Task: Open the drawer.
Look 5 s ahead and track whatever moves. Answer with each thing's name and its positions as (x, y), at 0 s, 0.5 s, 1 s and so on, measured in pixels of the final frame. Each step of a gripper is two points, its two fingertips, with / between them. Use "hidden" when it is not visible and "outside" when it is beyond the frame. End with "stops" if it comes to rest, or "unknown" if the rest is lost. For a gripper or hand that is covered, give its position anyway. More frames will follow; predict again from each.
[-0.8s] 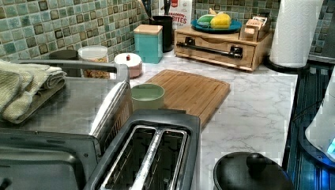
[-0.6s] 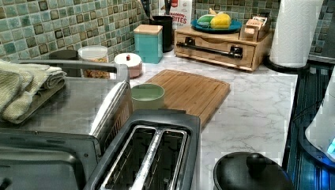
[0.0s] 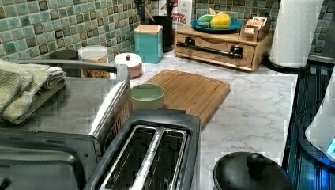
wooden drawer with black handle: (221, 45) (221, 45) (221, 45) (221, 45) (221, 45) (221, 45) (221, 45) (221, 45) (220, 46) (213, 51) (205, 56)
black robot gripper: (143, 23)/(170, 17) (157, 28)/(175, 22) (175, 29)/(190, 23) (189, 33)/(203, 26) (188, 43)/(202, 33) (194, 55)/(206, 44) (197, 66)/(209, 54) (196, 65)/(208, 54) (194, 66)/(207, 55) (182, 73)/(197, 60) (172, 80)/(188, 67)

